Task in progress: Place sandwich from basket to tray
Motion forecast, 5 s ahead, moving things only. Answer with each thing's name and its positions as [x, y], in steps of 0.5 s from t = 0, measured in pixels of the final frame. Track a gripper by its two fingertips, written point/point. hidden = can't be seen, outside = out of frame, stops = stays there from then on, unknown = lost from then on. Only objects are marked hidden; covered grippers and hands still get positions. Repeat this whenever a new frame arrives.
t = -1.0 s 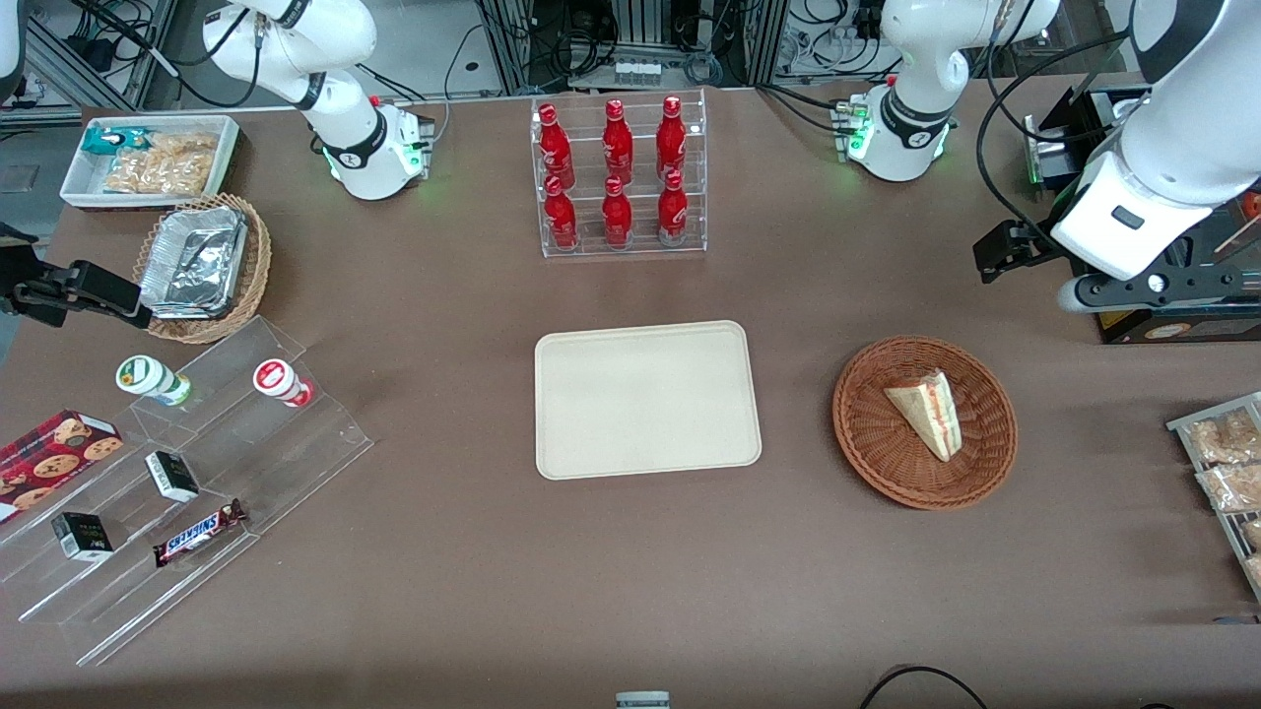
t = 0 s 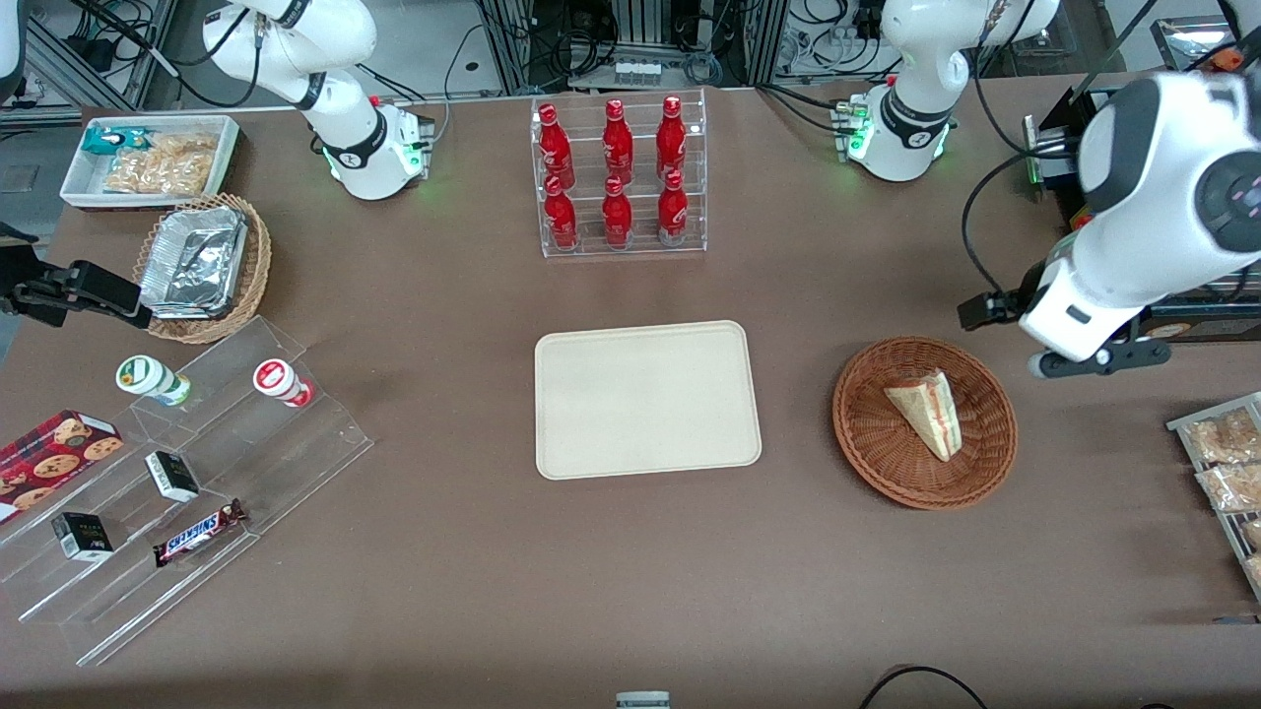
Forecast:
wrapped triangular sandwich: [928, 412] [928, 412] [928, 412] [928, 414] [928, 418] [918, 427] [829, 407] [731, 401] [665, 405] [642, 399] [639, 397]
gripper: [969, 326]/[1037, 316] [931, 369]/[986, 350] [918, 396]/[966, 371] [903, 407]/[948, 382] [907, 405]/[930, 393] [917, 413]/[924, 409] [820, 376]/[830, 375] [725, 360]/[734, 359] [655, 376]/[665, 376] [633, 369]/[645, 369] [618, 375]/[663, 372]

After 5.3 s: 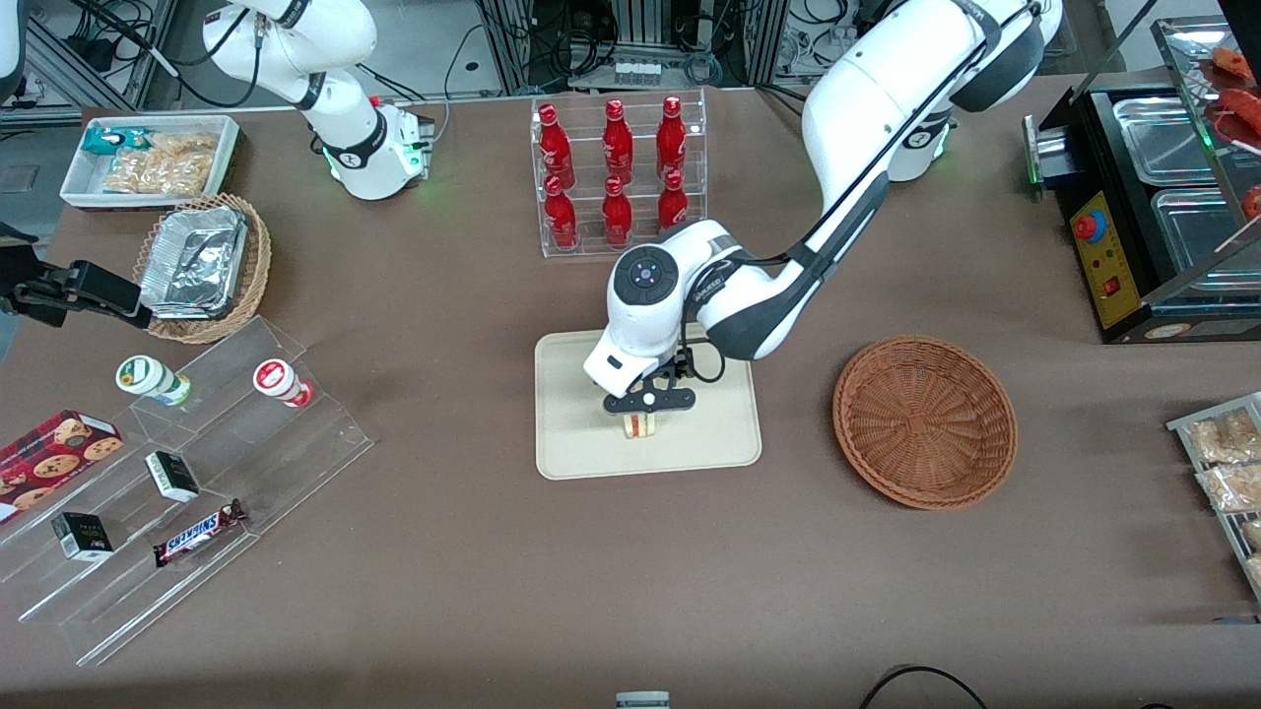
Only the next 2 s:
gripper: [616, 387]/[670, 383] [660, 410]/[720, 394] [814, 407]/[884, 383] [990, 333]/[1070, 325] [1030, 252]/[1116, 248]

